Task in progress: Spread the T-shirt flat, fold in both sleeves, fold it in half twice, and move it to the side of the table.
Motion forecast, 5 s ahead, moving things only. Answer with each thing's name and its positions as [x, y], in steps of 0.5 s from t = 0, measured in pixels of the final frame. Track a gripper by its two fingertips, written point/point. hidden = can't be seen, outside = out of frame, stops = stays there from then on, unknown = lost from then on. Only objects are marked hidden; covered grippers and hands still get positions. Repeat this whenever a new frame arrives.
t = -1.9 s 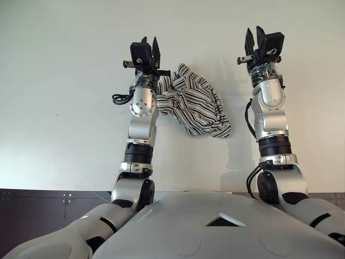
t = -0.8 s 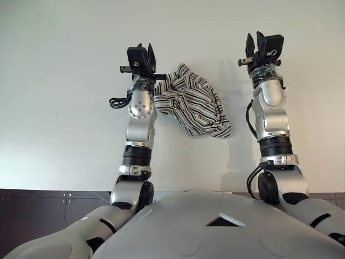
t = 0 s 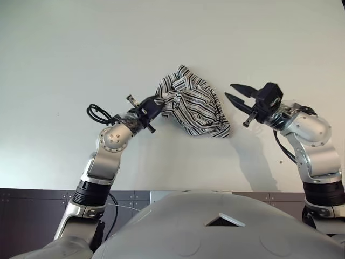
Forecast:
black and white striped T-shirt: [194, 105] [191, 111] [190, 114] [197, 126] [196, 129] [196, 128] [190, 129] [196, 133] [199, 134] stops
left gripper: [160, 95]/[166, 103] [164, 123]/[163, 131] [163, 130]/[162, 134] [146, 135]/[148, 143] [158, 124]/[161, 133] [164, 113]/[168, 121] [162, 104]/[166, 112] [159, 99]/[163, 107] [163, 96]/[167, 104] [169, 100]/[171, 108] [168, 101]/[171, 109]
right gripper: [225, 92]/[230, 85] [223, 110]/[226, 103] [224, 122]/[222, 113] [254, 140]/[253, 131] [224, 125]/[225, 117] [212, 114]/[214, 109] [221, 144]/[222, 137] [243, 152]/[242, 146] [225, 114]/[225, 108] [208, 106]/[208, 100] [213, 104]/[214, 98]

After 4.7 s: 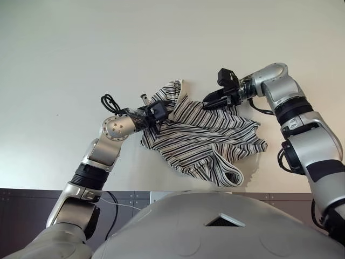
black and white striped T-shirt: [199, 134] [200, 132] [200, 131] [199, 132] [198, 132] [198, 132] [198, 132] [195, 89] [192, 30] [195, 4] [198, 24]
left gripper: [171, 101]/[172, 111] [166, 100]/[169, 109] [161, 97]/[166, 105] [155, 93]/[161, 101] [152, 97]/[157, 101] [152, 96]/[158, 101] [151, 97]/[155, 101] outside outside outside outside
right gripper: [203, 107]/[203, 101] [219, 102]/[221, 97] [231, 99]/[233, 96] [236, 102]/[237, 99] [237, 104]/[238, 101] [236, 104]/[237, 101] [235, 103]/[235, 101] outside outside outside outside

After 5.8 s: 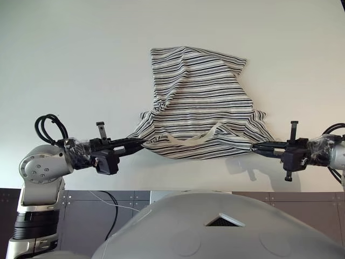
black and white striped T-shirt: [199, 107] [198, 112] [198, 112] [198, 108] [198, 88] [198, 83] [197, 89] [194, 95] [203, 113] [206, 120] [208, 119]
left gripper: [147, 140]/[144, 147] [142, 169]/[141, 178] [129, 118]/[135, 128] [164, 93]/[168, 105] [164, 89]/[167, 100] [158, 98]/[161, 110] [140, 108]/[142, 117] [141, 125]/[142, 133] [144, 139]/[143, 148] [146, 146]/[144, 156] [145, 146]/[143, 155]
right gripper: [251, 150]/[252, 145] [254, 164]/[252, 154] [269, 146]/[268, 126] [251, 95]/[256, 77] [233, 89]/[236, 73] [234, 109]/[240, 91] [244, 131]/[246, 116] [250, 123]/[253, 105] [253, 156]/[252, 140] [247, 76]/[254, 59] [254, 69]/[264, 54]

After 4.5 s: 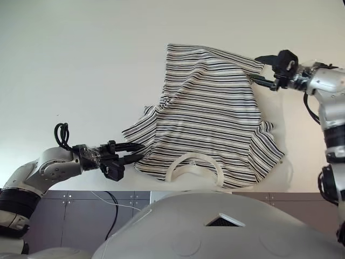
black and white striped T-shirt: [206, 120] [208, 119] [208, 119] [206, 117] [198, 111] [195, 110] [197, 109] stops
left gripper: [146, 146]/[144, 156] [145, 146]/[143, 155] [160, 95]/[163, 109] [170, 56]/[175, 70] [161, 67]/[164, 79] [150, 72]/[154, 84] [128, 97]/[134, 106] [106, 122]/[115, 127] [117, 128]/[122, 131] [126, 131]/[127, 133] [122, 127]/[123, 129]
right gripper: [247, 76]/[254, 59] [254, 69]/[264, 54] [246, 54]/[256, 38] [236, 70]/[245, 53] [248, 137]/[250, 119] [262, 137]/[265, 122] [287, 117]/[296, 104] [311, 96]/[327, 85] [306, 96]/[322, 85] [302, 96]/[318, 86] [301, 98]/[317, 88]

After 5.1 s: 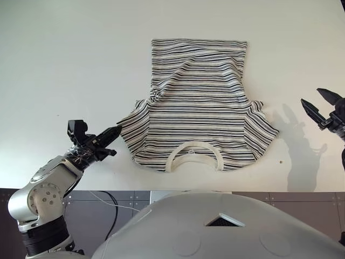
black and white striped T-shirt: [197, 107] [200, 107] [201, 107] [201, 107] [202, 106] [202, 104] [202, 104] [205, 104] stops
left gripper: [121, 126]/[122, 128] [151, 134]/[152, 136] [164, 129]/[165, 132] [164, 114]/[166, 121] [163, 102]/[166, 110] [154, 103]/[160, 109] [143, 117]/[149, 122] [145, 114]/[151, 120] [147, 111]/[153, 117] [152, 112]/[158, 118] [156, 115]/[160, 122]
right gripper: [301, 99]/[316, 89] [294, 99]/[309, 89] [286, 104]/[300, 94] [277, 111]/[289, 102] [270, 119]/[281, 111] [270, 129]/[280, 125] [268, 134]/[277, 132] [277, 128]/[280, 128] [261, 122]/[264, 120] [242, 129]/[245, 126] [238, 126]/[241, 122]

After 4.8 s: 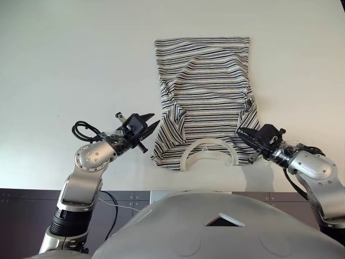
left gripper: [155, 114]/[160, 120] [157, 117]/[161, 125] [156, 120]/[160, 127] [149, 145]/[150, 155] [157, 150]/[155, 162] [160, 148]/[157, 163] [160, 148]/[157, 163] [160, 151]/[157, 160] [160, 154]/[157, 159] stops
right gripper: [237, 132]/[239, 128] [239, 118]/[244, 113] [245, 103]/[253, 98] [263, 115]/[270, 109] [261, 118]/[267, 112] [257, 120]/[263, 114] [258, 124]/[263, 117] [268, 130]/[274, 120] [272, 137]/[276, 124] [267, 145]/[268, 131] [261, 152]/[259, 138]

